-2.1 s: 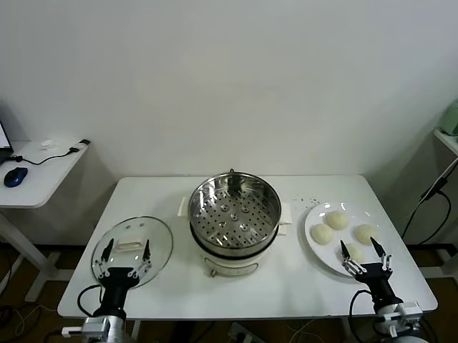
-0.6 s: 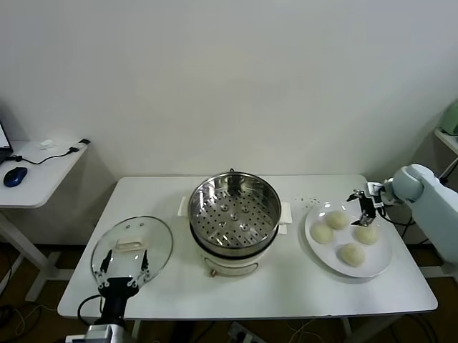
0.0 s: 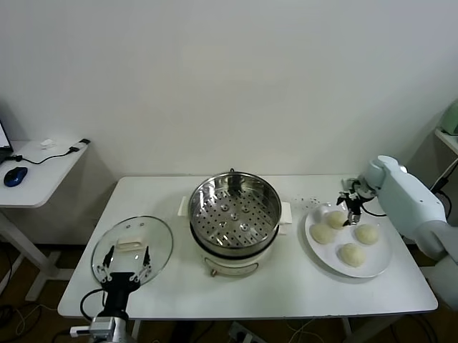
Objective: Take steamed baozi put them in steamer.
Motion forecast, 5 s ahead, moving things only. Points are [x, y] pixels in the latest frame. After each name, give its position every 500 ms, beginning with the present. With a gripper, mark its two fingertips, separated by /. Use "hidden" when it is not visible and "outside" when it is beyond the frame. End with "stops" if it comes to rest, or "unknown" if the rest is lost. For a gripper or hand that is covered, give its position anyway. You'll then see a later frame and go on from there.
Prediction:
white baozi: [337, 220] [336, 220] [336, 220] [330, 197] [315, 171] [266, 169] [237, 190] [233, 198] stops
robot's left gripper: [112, 246]/[145, 246] [111, 246]/[145, 246] [111, 247]/[145, 248] [109, 249]/[142, 250] [109, 250]/[144, 251] [110, 253]/[145, 254] [112, 253]/[146, 255] [115, 254]/[149, 256] stops
robot's right gripper: [340, 207]/[345, 228] [339, 212]/[344, 230] [339, 215]/[343, 229] [340, 207]/[344, 221] [308, 155]/[320, 168] [248, 166]/[266, 171] [228, 193]/[246, 194] [227, 198]/[248, 198] [226, 184]/[252, 189] [287, 167]/[306, 188] [328, 202]/[335, 226]

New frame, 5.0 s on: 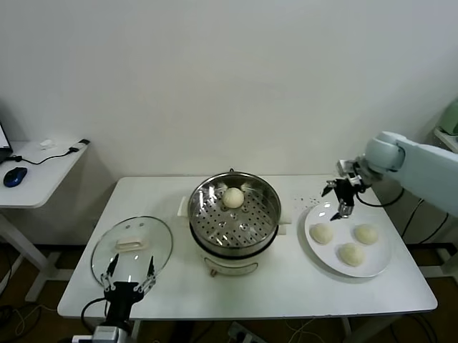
white baozi: [322, 234] [322, 234] [321, 233] [321, 229] [323, 218] [291, 178] [241, 176] [215, 197] [212, 209] [210, 218] [210, 218]
robot's left gripper: [116, 254]/[150, 256] [117, 258]/[150, 260] [117, 258]/[150, 260] [117, 258]/[150, 260] [118, 258]/[151, 260] [126, 256]/[159, 259] [124, 260]/[157, 264] [123, 263]/[156, 266] [123, 263]/[155, 267] [126, 261]/[158, 264] [124, 259]/[157, 262]
robot's right gripper: [328, 202]/[335, 226] [330, 220]/[335, 242] [323, 224]/[327, 245] [324, 228]/[326, 243] [325, 209]/[327, 223] [294, 164]/[296, 178] [234, 169]/[237, 184] [217, 201]/[220, 216] [212, 208]/[215, 227] [220, 194]/[225, 217] [296, 185]/[303, 210]

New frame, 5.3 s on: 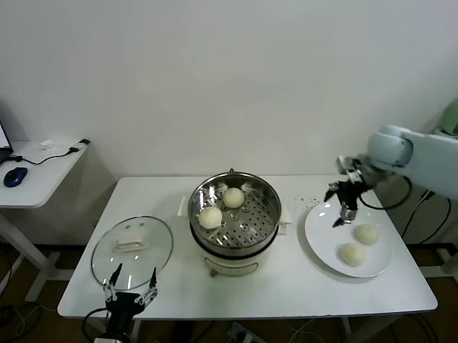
white baozi: [352, 254] [352, 254] [351, 254] [352, 253] [346, 234] [319, 212] [266, 202] [243, 224] [235, 236] stops
robot's left gripper: [121, 263]/[154, 267] [119, 267]/[152, 270] [119, 272]/[152, 275] [122, 271]/[154, 274] [121, 273]/[154, 276] [121, 272]/[154, 276] [121, 274]/[154, 277] [119, 276]/[152, 279] stops
robot's right gripper: [331, 206]/[339, 232] [351, 237]/[360, 262] [352, 243]/[360, 268] [353, 246]/[358, 264] [351, 241]/[357, 256] [315, 187]/[329, 199] [257, 192]/[275, 195] [231, 232]/[250, 230] [225, 240]/[251, 236] [231, 206]/[259, 211] [301, 172]/[317, 195]

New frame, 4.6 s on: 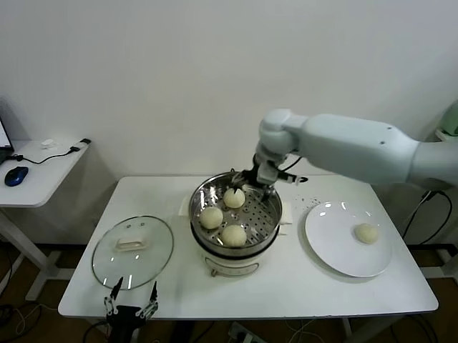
white baozi: [366, 234] [366, 234] [366, 234] [366, 234] [366, 233] [365, 227] [343, 219] [306, 211] [269, 204] [254, 206] [254, 214]
robot's left gripper: [121, 277]/[154, 281] [122, 278]/[155, 281] [123, 278]/[156, 282] [123, 280]/[156, 284] [124, 280]/[156, 284] [123, 281]/[156, 285] [128, 279]/[160, 283] [135, 275]/[167, 280] stops
robot's right gripper: [240, 192]/[267, 202] [317, 175]/[330, 199] [364, 203]/[374, 227] [369, 221]/[376, 244] [367, 226]/[372, 245] [369, 226]/[372, 240] [346, 188]/[349, 202] [287, 161]/[289, 175] [260, 186]/[263, 200] [258, 206]/[261, 221] [256, 202]/[260, 224]

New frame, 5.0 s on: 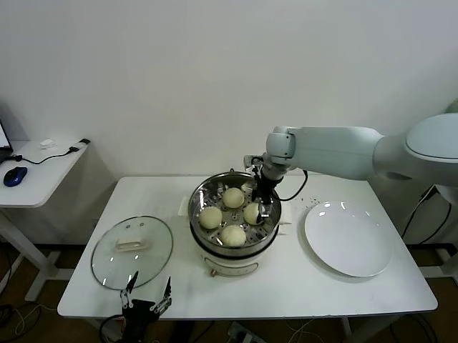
glass lid with white handle: [132, 253] [132, 253] [132, 253] [132, 253] [132, 253] [132, 253] [132, 253] [132, 253] [130, 252] [119, 246] [122, 236]
robot's left gripper: [136, 272]/[168, 277] [135, 269]/[166, 274] [128, 263]/[160, 268] [120, 260]/[153, 266] [105, 249]/[137, 260] [112, 236]/[127, 253] [121, 228]/[129, 245] [121, 221]/[127, 237] [123, 222]/[127, 233] [120, 224]/[121, 226] [94, 209]/[95, 211]
robot's right gripper: [256, 202]/[260, 224] [263, 181]/[266, 205] [276, 168]/[269, 193] [293, 172]/[275, 191] [345, 194]/[322, 204] [373, 216]/[346, 221] [381, 225]/[353, 229] [378, 226]/[351, 229] [377, 228]/[350, 232] [378, 227]/[350, 231] [381, 222]/[354, 226]

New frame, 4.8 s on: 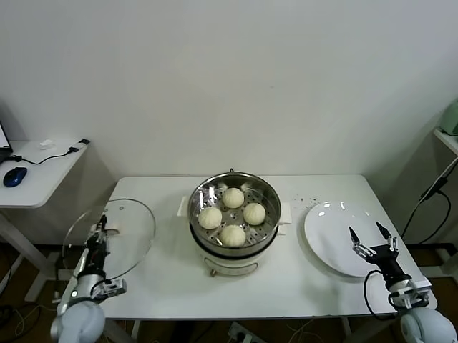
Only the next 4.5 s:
glass lid with white handle: [109, 240] [142, 229] [175, 217] [208, 206] [220, 208] [232, 210] stops
robot's left gripper: [105, 217]/[106, 218] [95, 191]/[97, 193] [151, 175]/[152, 177] [198, 177]/[199, 179] [228, 178]/[228, 180] [230, 181]/[230, 183] [229, 183]/[230, 184] [228, 182]/[229, 187] [224, 179]/[226, 197] [206, 185]/[215, 207]
robot's right gripper: [380, 224]/[352, 228] [382, 219]/[354, 223] [382, 214]/[354, 218] [386, 215]/[358, 219] [391, 216]/[363, 220] [393, 217]/[365, 221] [394, 217]/[366, 220] [395, 217]/[366, 220] [396, 217]/[367, 221] [399, 219]/[370, 223]

